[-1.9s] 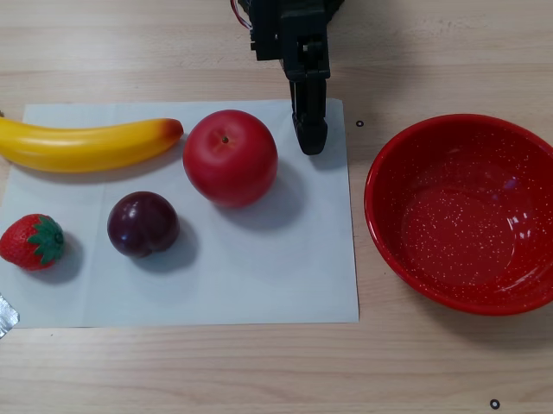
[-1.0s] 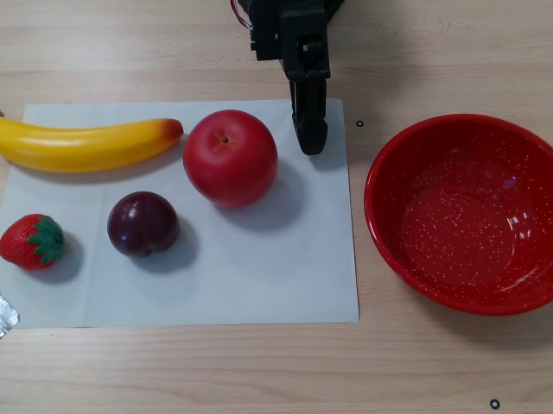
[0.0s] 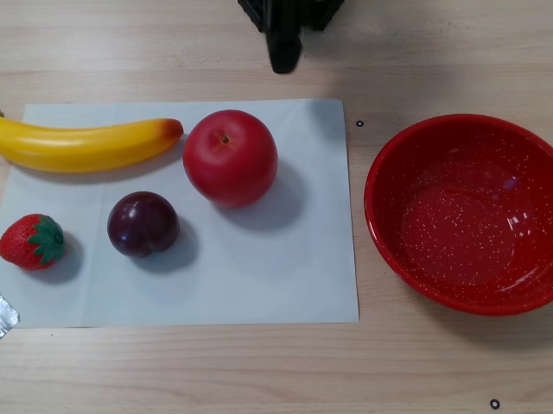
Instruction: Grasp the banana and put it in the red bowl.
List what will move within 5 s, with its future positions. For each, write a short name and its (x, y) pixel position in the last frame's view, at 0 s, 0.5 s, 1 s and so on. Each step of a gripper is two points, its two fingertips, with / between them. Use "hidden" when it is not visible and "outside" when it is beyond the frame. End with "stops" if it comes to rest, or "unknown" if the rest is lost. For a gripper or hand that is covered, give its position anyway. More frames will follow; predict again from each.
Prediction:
yellow banana: (88, 148) (88, 148) (88, 148) (88, 148) (88, 148) (88, 148) (88, 148) (88, 148) (86, 144) (82, 133) (73, 120)
black robot gripper: (283, 72)/(283, 66) (226, 51)/(229, 45) (156, 47)/(161, 41) (91, 77)/(97, 70) (72, 104)/(80, 96) (69, 140)/(75, 93) (52, 177)/(67, 98) (60, 191)/(75, 108) (71, 186)/(81, 119) (71, 173)/(79, 115) (65, 160)/(71, 102)

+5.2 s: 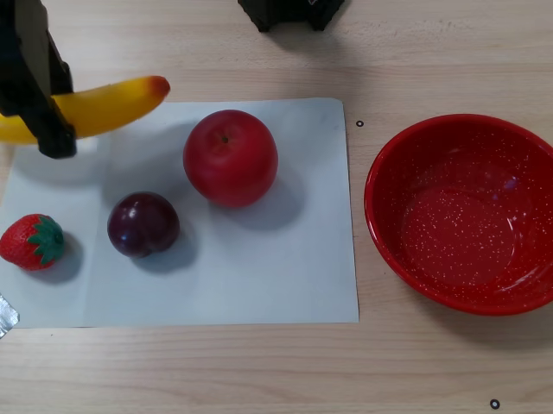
yellow banana: (66, 115) (45, 83) (76, 71) (213, 82) (372, 91) (444, 110) (461, 163) (479, 198) (489, 197) (493, 193) (490, 189)
black robot gripper: (60, 154)/(64, 96) (45, 122)/(47, 62) (108, 110)/(76, 47) (291, 104)/(232, 50) (459, 97)/(385, 54) (518, 116)/(451, 78) (525, 168)/(464, 134) (533, 203)/(464, 174) (502, 185)/(442, 162) (452, 141)/(432, 131) outside

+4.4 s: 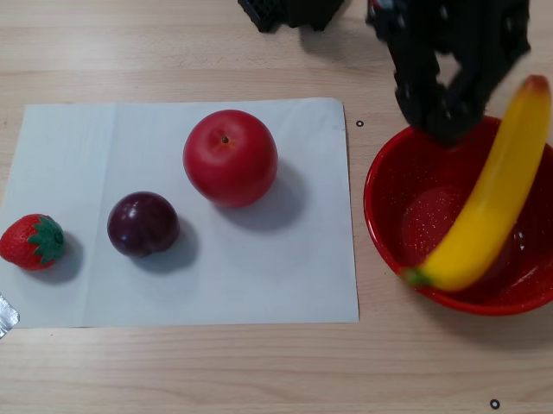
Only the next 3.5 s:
yellow banana: (494, 194) (490, 190) stops
black robot gripper: (452, 141)/(432, 131) outside outside outside outside (318, 158)/(314, 151) (315, 153)/(311, 147) (314, 152)/(310, 146)

